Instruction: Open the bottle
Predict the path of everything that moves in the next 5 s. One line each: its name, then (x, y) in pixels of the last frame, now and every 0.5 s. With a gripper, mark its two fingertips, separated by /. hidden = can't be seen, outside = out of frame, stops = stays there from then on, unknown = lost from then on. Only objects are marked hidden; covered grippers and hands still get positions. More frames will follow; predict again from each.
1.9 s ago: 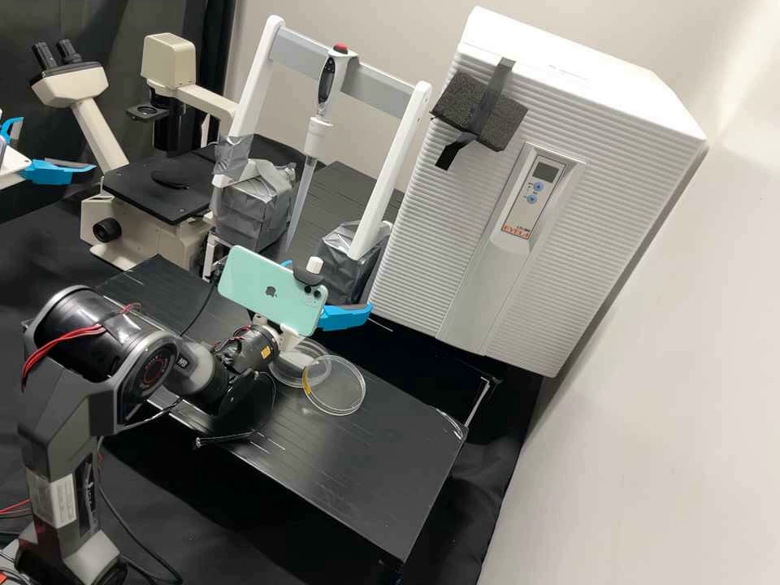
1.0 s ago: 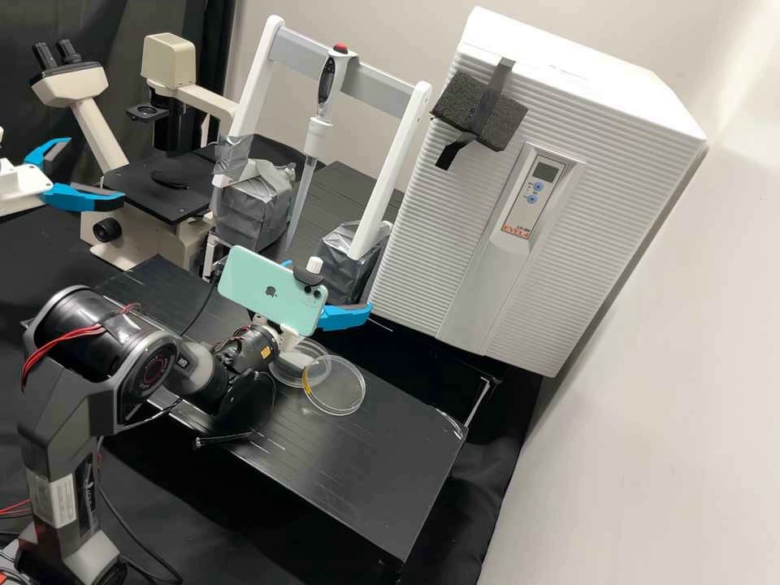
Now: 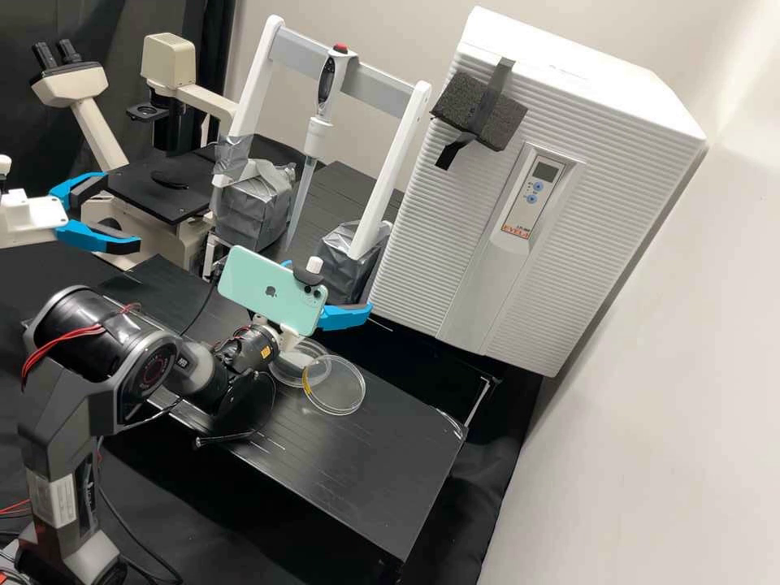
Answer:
robot's left gripper: (125, 243)/(89, 179) (126, 264)/(92, 202) (126, 269)/(93, 207) (128, 269)/(96, 207) (130, 265)/(98, 203) (130, 265)/(98, 203) (129, 264)/(97, 201) (129, 264)/(97, 201) (129, 261)/(95, 200) (131, 258)/(96, 198) (131, 254)/(93, 196)
robot's right gripper: (372, 312)/(280, 260) (372, 312)/(280, 260) (372, 312)/(280, 260) (344, 304)/(242, 248) (312, 303)/(209, 256) (306, 288)/(201, 247) (269, 270)/(236, 258) (276, 275)/(244, 263) (279, 278)/(247, 265) (277, 286)/(246, 274) (277, 286)/(246, 273)

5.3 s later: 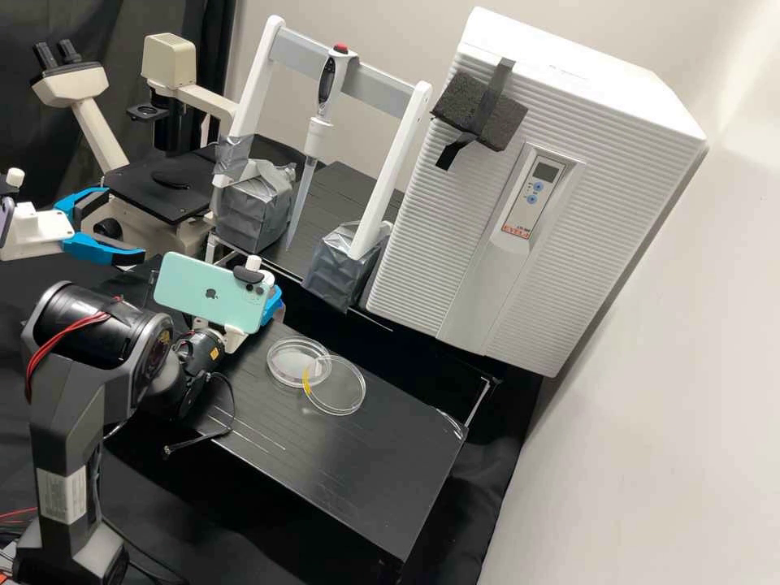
robot's right gripper: (277, 286)/(246, 273) (277, 284)/(245, 272) (277, 281)/(246, 269) (278, 279)/(246, 267) (278, 281)/(246, 268) (278, 283)/(246, 271) (309, 297)/(208, 257) (311, 290)/(209, 250) (282, 269)/(250, 257) (311, 293)/(209, 253) (281, 274)/(249, 262)

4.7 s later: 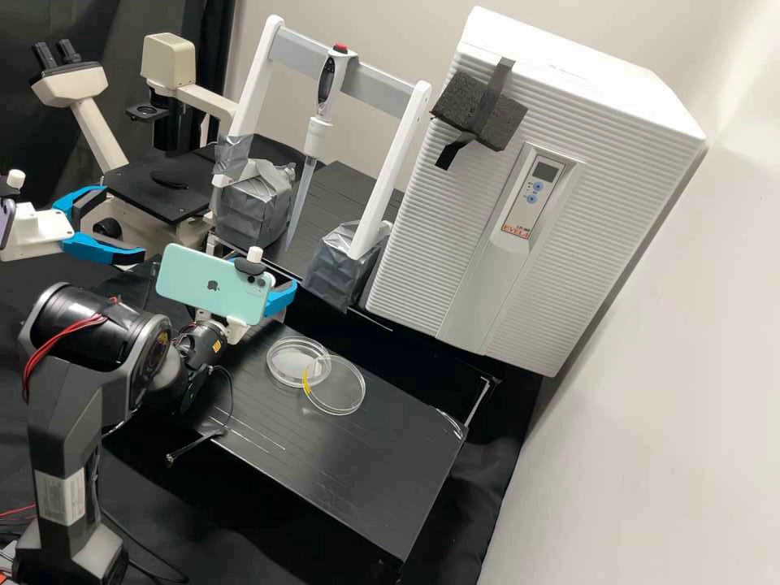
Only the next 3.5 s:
white bottle cap: (262, 280) (262, 280) (262, 280) (263, 279) (265, 272) (263, 269) (246, 290) (232, 302)
robot's right gripper: (281, 274)/(249, 262) (281, 274)/(249, 262) (281, 274)/(249, 262) (281, 274)/(249, 262) (287, 267)/(255, 254) (287, 263)/(254, 249) (259, 285)/(223, 271) (238, 297)/(202, 286)

